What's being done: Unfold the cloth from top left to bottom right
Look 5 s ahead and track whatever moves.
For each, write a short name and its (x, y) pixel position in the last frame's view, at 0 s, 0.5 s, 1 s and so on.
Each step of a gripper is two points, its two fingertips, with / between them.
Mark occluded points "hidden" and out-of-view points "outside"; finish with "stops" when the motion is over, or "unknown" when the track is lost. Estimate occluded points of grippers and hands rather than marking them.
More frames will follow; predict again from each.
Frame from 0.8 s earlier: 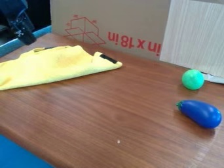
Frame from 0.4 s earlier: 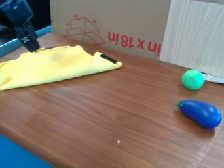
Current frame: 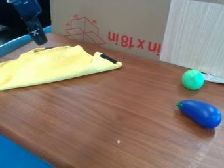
black robot gripper: (43, 43)/(42, 34) (46, 49)/(45, 38) (47, 51)/(47, 41) (48, 53)/(48, 42) (48, 55)/(48, 45) (47, 56)/(49, 49) (47, 57)/(50, 52) (44, 49)/(47, 46) (40, 45)/(43, 42) (37, 60)/(41, 58) (35, 78)/(40, 75)

